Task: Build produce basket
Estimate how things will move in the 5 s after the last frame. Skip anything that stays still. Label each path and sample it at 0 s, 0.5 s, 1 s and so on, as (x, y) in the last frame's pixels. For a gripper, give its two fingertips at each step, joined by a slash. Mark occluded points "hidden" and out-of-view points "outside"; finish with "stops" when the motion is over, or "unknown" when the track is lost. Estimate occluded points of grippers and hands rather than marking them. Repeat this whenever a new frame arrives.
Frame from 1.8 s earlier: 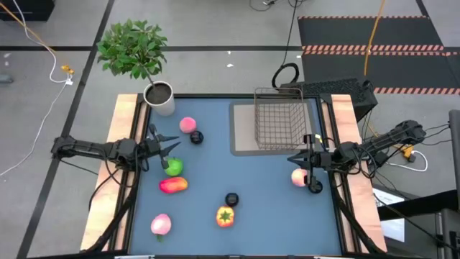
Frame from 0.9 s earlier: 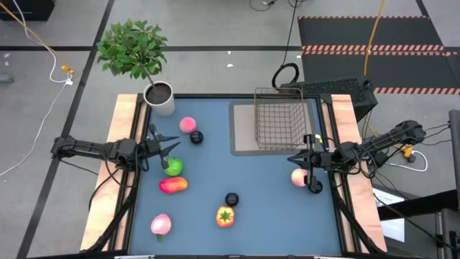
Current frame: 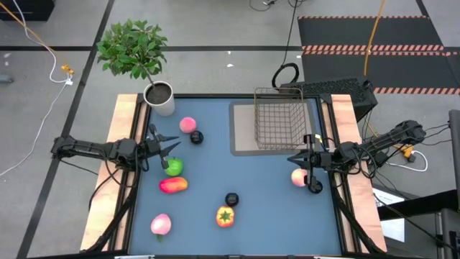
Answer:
robot's left gripper: (179, 138)/(181, 142) (179, 138)/(181, 142) (179, 138)/(181, 142) (179, 137)/(181, 142) (174, 129)/(176, 133) (164, 119)/(166, 122) (160, 112)/(163, 116) (152, 105)/(155, 107) (161, 111)/(164, 113) (159, 108)/(162, 110) (164, 112)/(167, 115)
robot's right gripper: (287, 161)/(287, 161) (287, 161)/(287, 161) (287, 161)/(287, 161) (288, 161)/(288, 161) (287, 140)/(287, 140) (273, 153)/(273, 153) (269, 149)/(269, 148) (277, 157)/(277, 152) (271, 159)/(271, 153) (268, 148)/(269, 143) (258, 147)/(260, 142)

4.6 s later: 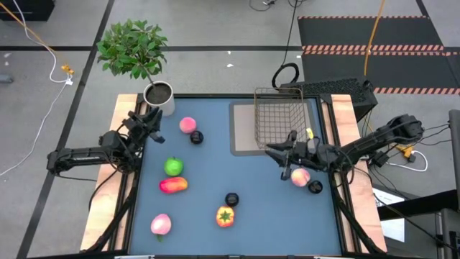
robot's left gripper: (159, 108)/(162, 111) (167, 115)/(170, 119) (180, 132)/(182, 139) (193, 134)/(194, 144) (198, 134)/(199, 143) (197, 133)/(198, 142) (198, 134)/(199, 143) (197, 134)/(199, 143) (197, 127)/(199, 136) (210, 132)/(213, 141) (209, 128)/(213, 136)
robot's right gripper: (266, 152)/(267, 147) (258, 146)/(260, 140) (262, 142)/(267, 132) (274, 140)/(281, 130) (268, 160)/(273, 151) (270, 173)/(273, 163) (268, 178)/(268, 165) (262, 177)/(261, 165) (273, 161)/(276, 149) (301, 164)/(308, 156) (314, 179)/(323, 172)

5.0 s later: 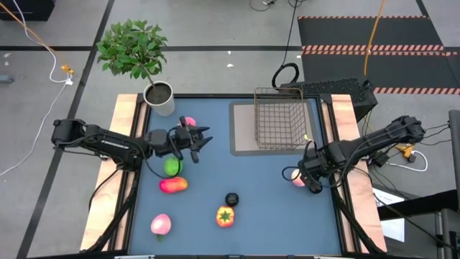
dark purple plum: (315, 187) (315, 187) (315, 187) (315, 187) (315, 187) (315, 187) (315, 187) (313, 187) hidden hidden (284, 185)
pink peach: (300, 177) (300, 177) (300, 177) (300, 177) (300, 177) (300, 177) (300, 177) (300, 177) (297, 171) (294, 160) (293, 165)
robot's right gripper: (314, 179)/(323, 172) (311, 185)/(319, 178) (310, 190)/(319, 182) (310, 190)/(319, 182) (310, 189)/(318, 182) (309, 187)/(317, 180) (308, 186)/(317, 179) (307, 190)/(315, 184) (301, 184)/(309, 177) (297, 184)/(305, 177) (279, 186)/(283, 178)

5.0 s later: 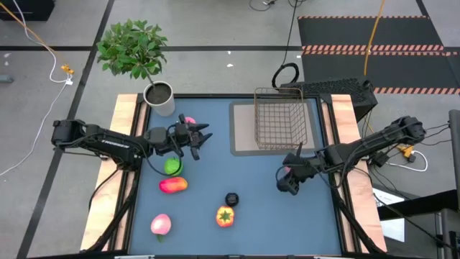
dark purple plum: (284, 185) (273, 173) (270, 161) (266, 148) (265, 140) (272, 112) (275, 107) (276, 109) hidden (273, 131) (274, 132)
robot's left gripper: (209, 125)/(212, 133) (209, 124)/(212, 132) (209, 126)/(212, 134) (209, 128)/(213, 136) (209, 130)/(212, 138) (208, 132)/(211, 139) (208, 133)/(211, 140) stops
robot's right gripper: (279, 186)/(283, 178) (272, 173)/(274, 165) (269, 163)/(269, 154) (267, 151)/(266, 141) (269, 143)/(267, 132) (267, 115)/(274, 104) (276, 106)/(285, 97) (269, 111)/(276, 103) (269, 113)/(277, 104) (268, 113)/(277, 104) (267, 104)/(274, 94)

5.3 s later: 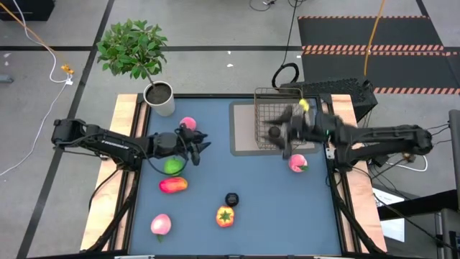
pink peach: (298, 163) (298, 163) (298, 163) hidden hidden hidden hidden hidden (271, 129) (273, 106) (273, 109)
robot's right gripper: (263, 135)/(264, 122) (264, 188)/(260, 175) (271, 191)/(269, 180) (294, 173)/(296, 163) (299, 167)/(308, 156) (291, 168)/(301, 157) (291, 167)/(297, 159) (283, 171)/(288, 162) (272, 115)/(281, 105) (270, 108)/(279, 101) (269, 113)/(279, 104)

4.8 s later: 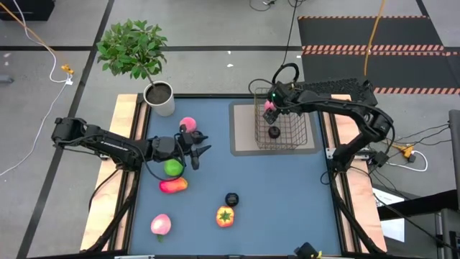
robot's left gripper: (208, 138)/(211, 146) (207, 139)/(211, 147) (205, 135)/(209, 142) (199, 124)/(203, 131) (189, 120)/(194, 127) (188, 115)/(193, 122) (188, 114)/(193, 121) (188, 115)/(193, 122) (189, 119)/(194, 126) (191, 121)/(196, 127) (198, 121)/(203, 128)
robot's right gripper: (268, 111)/(277, 102) (269, 112)/(279, 102) (252, 104)/(262, 92) (208, 129)/(213, 115) (192, 134)/(198, 121) (190, 137)/(199, 123) (191, 144)/(199, 130) (194, 142)/(199, 132) (219, 128)/(225, 116) (276, 111)/(287, 104) (281, 109)/(292, 101)

